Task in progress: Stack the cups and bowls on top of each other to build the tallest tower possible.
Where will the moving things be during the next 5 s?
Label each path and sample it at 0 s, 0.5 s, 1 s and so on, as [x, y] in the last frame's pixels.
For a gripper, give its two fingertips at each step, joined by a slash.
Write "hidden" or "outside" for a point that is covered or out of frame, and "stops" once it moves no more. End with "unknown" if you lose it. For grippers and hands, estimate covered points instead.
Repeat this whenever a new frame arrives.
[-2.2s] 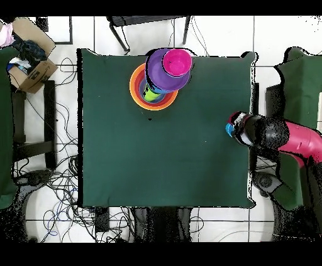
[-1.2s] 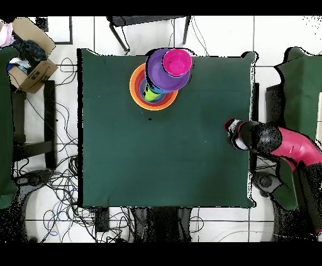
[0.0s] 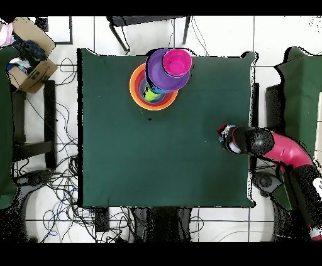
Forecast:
light blue cup: [228, 132] [229, 135] [233, 132] [234, 126] [223, 112] [207, 102] [189, 100] [174, 98] [168, 95] [173, 88] [179, 80]
pink cup: [177, 63] [177, 63] [177, 63] [177, 63] [177, 63] [176, 62] [173, 60] [164, 56] [148, 56] [150, 57] [152, 58]
purple bowl: [168, 70] [168, 70] [168, 70] [168, 70] [168, 70] [168, 70] [166, 68] [159, 65] [152, 63] [155, 65] [157, 65]
blue bowl: [161, 80] [161, 80] [161, 80] [161, 80] [161, 80] [161, 80] [160, 79] [156, 77] [152, 75] [154, 76] [155, 76]
light blue cup: [174, 67] [174, 67] [174, 67] [174, 67] [174, 67] [174, 66] [172, 64] [164, 61] [150, 61] [151, 62] [153, 62]
gripper: [219, 131]/[224, 136] [224, 132]/[225, 133] [227, 130]/[227, 130] [232, 123]/[232, 123] [222, 107]/[222, 107] [205, 92]/[205, 92] [186, 90]/[186, 90] [169, 90]/[169, 90] [159, 87]/[159, 87] [164, 79]/[164, 79] [172, 70]/[172, 70]

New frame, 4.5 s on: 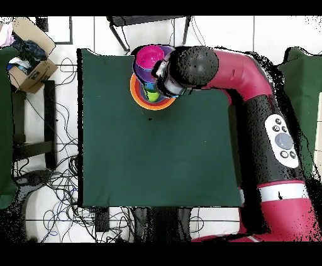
light blue cup: [173, 88] [179, 80] [171, 73] [163, 67] [162, 64] [164, 58] [169, 56] [172, 60] [171, 62] [169, 63] [166, 64]
pink cup: [150, 57] [152, 58] [152, 58] [152, 58] [152, 58] [152, 58] [152, 58] [160, 53] [165, 53] [163, 54] [159, 54]
light blue cup: [151, 62] [153, 62] hidden hidden hidden [153, 62] [153, 62] [158, 59] [162, 58] [161, 59] hidden
gripper: [166, 76]/[166, 76] [173, 68]/[173, 68] [163, 60]/[163, 60] [155, 55]/[155, 55] [155, 53]/[155, 53] [156, 45]/[156, 45] [161, 46]/[161, 46] [165, 52]/[165, 52] [165, 53]/[165, 53] [162, 53]/[162, 53] [157, 54]/[157, 54]

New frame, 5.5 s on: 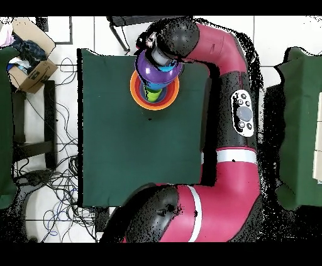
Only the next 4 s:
light blue cup: [166, 62] [166, 62] [161, 65] [158, 68] [157, 70] [160, 68] [167, 65] [169, 63] [169, 62]
pink cup: [159, 53] [159, 53] [157, 57] [154, 60] [153, 61] [155, 59] [163, 57] [166, 56] [167, 56]
gripper: [157, 51]/[157, 51] [157, 51]/[157, 51] [156, 51]/[156, 51] [147, 55]/[154, 60] [146, 57]/[155, 64] [150, 55]/[159, 62] [153, 50]/[163, 57] [151, 35]/[163, 44] [162, 7]/[175, 17]

